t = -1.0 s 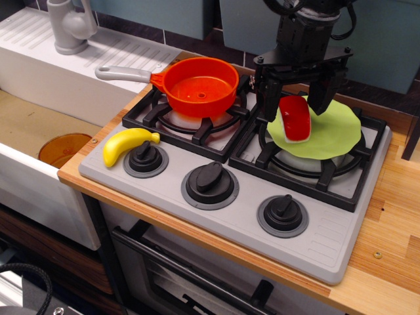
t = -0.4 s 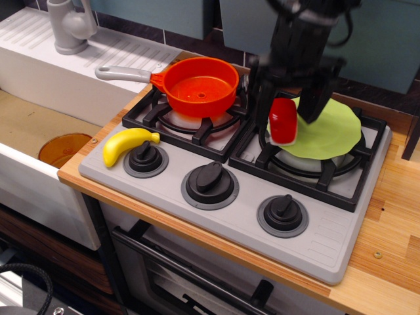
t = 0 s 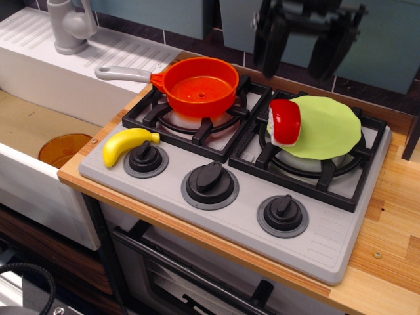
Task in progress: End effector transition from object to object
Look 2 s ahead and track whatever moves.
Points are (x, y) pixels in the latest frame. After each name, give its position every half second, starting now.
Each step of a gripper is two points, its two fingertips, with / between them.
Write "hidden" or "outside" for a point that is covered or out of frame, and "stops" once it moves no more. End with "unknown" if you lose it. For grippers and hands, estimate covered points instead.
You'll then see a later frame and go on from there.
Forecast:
black robot gripper: (269, 76)/(318, 78) (205, 66)/(263, 65) (156, 65)/(217, 64) (117, 72)/(173, 72) (97, 79)/(149, 81)

